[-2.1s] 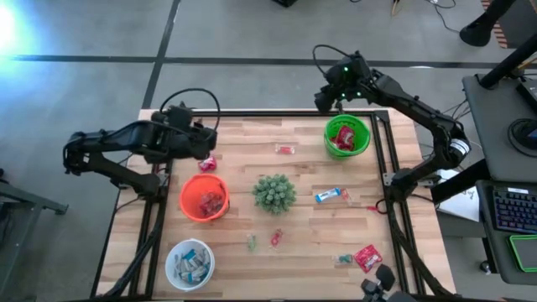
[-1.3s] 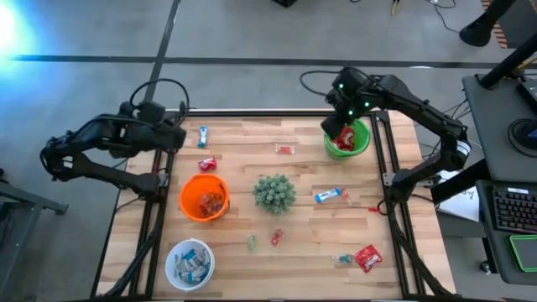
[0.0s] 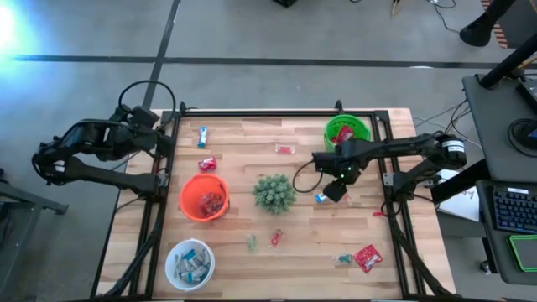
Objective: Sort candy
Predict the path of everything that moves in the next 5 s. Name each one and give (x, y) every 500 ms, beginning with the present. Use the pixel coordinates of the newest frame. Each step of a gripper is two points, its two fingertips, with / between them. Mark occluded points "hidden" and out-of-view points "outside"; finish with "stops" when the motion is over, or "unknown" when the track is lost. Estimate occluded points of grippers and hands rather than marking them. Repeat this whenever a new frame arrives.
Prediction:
red candy in clear wrapper: (347, 196) hidden hidden hidden hidden hidden hidden (264, 154) (256, 153) (248, 151) (246, 152)
robot's left gripper: (161, 118)/(167, 122) (162, 119)/(168, 123) (162, 119)/(168, 123) (164, 120)/(169, 124) (175, 125)/(180, 130) (190, 130)/(193, 135) (211, 140)/(213, 145) (228, 145)/(229, 149) (238, 151)/(239, 155) (246, 152)/(247, 157) (253, 150)/(254, 155)
robot's right gripper: (340, 191)/(346, 184) (344, 196)/(350, 189) (348, 200)/(354, 194) (351, 201)/(352, 201) (345, 199)/(345, 199) (313, 178)/(313, 178) (281, 165)/(281, 165) (260, 159)/(260, 159) (250, 158)/(250, 158) stops

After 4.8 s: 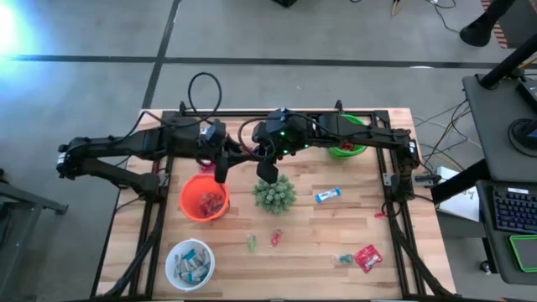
red candy in clear wrapper: (246, 152) (247, 152) (242, 155) (217, 166) (200, 182) (203, 197) (206, 201) stops
robot's left gripper: (252, 150)/(253, 156) (253, 152)/(253, 152) (251, 154)/(251, 154) (221, 164)/(221, 164) (197, 182)/(197, 182) (196, 181)/(196, 185) (197, 168)/(198, 175) (196, 145)/(199, 152) (191, 130)/(197, 133) (201, 137)/(207, 139) (200, 141)/(206, 142)
robot's right gripper: (248, 159)/(248, 158) (249, 159)/(249, 159) (248, 164)/(250, 157) (262, 170)/(265, 160) (276, 174)/(278, 165) (275, 172)/(278, 164) (275, 158)/(279, 150) (275, 133)/(279, 126) (287, 108)/(291, 101) (294, 98)/(299, 91) (297, 104)/(301, 97)

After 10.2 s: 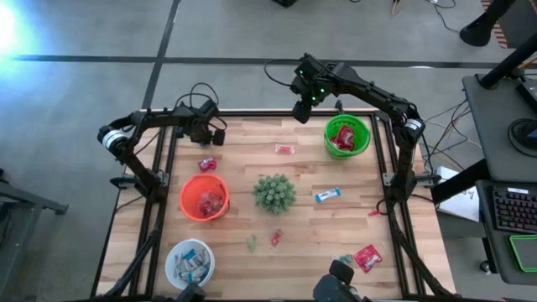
blue and white candy bar: (204, 138) hidden (216, 131) (222, 140) (223, 146) (227, 144) (227, 144) (227, 145) (226, 147) (226, 160) (220, 186)
robot's left gripper: (204, 141)/(205, 141) (209, 140)/(209, 140) (215, 138)/(215, 138) (224, 147)/(224, 147) (224, 153)/(224, 153) (230, 151)/(230, 151) (231, 151)/(231, 151) (231, 151)/(231, 151) (229, 152)/(228, 157) (219, 159)/(216, 166) (214, 154)/(212, 161)
robot's right gripper: (297, 110)/(301, 103) (296, 111)/(299, 104) (269, 126)/(270, 121) (246, 149)/(245, 141) (232, 142)/(234, 135) (227, 144)/(229, 138) (224, 144)/(226, 139) (225, 143)/(225, 143) (224, 142)/(224, 142) (225, 148)/(225, 148) (217, 182)/(217, 181)

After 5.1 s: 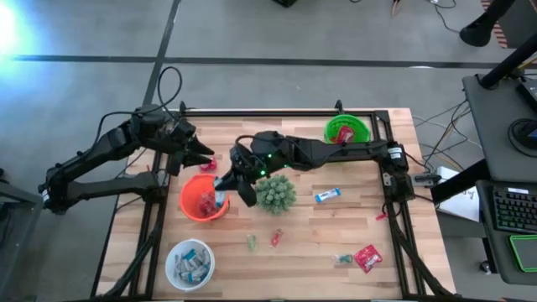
blue and white candy bar: (219, 192) (218, 185) (218, 177) (219, 167) (220, 163) (221, 163) (222, 163) (214, 174) (205, 195) (200, 219) (199, 240)
robot's left gripper: (214, 154)/(212, 161) (212, 158)/(209, 164) (217, 165)/(213, 171) (214, 167)/(209, 173) (220, 163)/(217, 169) (224, 162)/(221, 167) (223, 166)/(223, 166) (218, 172)/(218, 172) (204, 196)/(203, 196) (199, 226)/(199, 226) (199, 243)/(199, 243)
robot's right gripper: (216, 186)/(216, 186) (215, 180)/(215, 180) (216, 168)/(216, 167) (217, 157)/(217, 157) (216, 157)/(216, 157) (217, 158)/(217, 157) (217, 159)/(217, 157) (217, 160)/(218, 152) (235, 153)/(236, 144) (240, 152)/(242, 143) (246, 153)/(248, 145)

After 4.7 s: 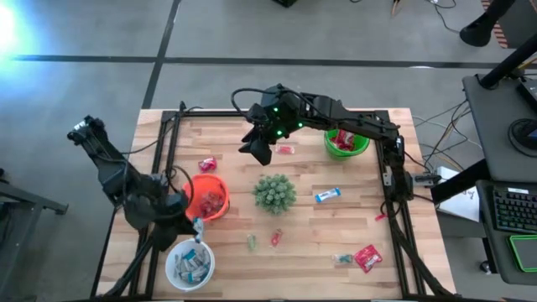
blue and white candy bar: (198, 230) (199, 247) (189, 258) stops
robot's left gripper: (197, 233)/(197, 233) (197, 251)/(197, 251) (180, 262)/(180, 262) (172, 265)/(172, 266) (180, 265)/(182, 272) (193, 218)/(196, 224) (188, 193)/(190, 199) (184, 186)/(184, 193) (177, 178)/(178, 185) stops
robot's right gripper: (241, 150)/(243, 142) (252, 153)/(253, 145) (258, 147)/(259, 138) (258, 147)/(260, 138) (265, 140)/(266, 131) (304, 131)/(306, 124) (306, 144)/(310, 137) (312, 184)/(317, 175) (324, 213)/(330, 205) (331, 236)/(338, 228) (353, 249)/(356, 239)

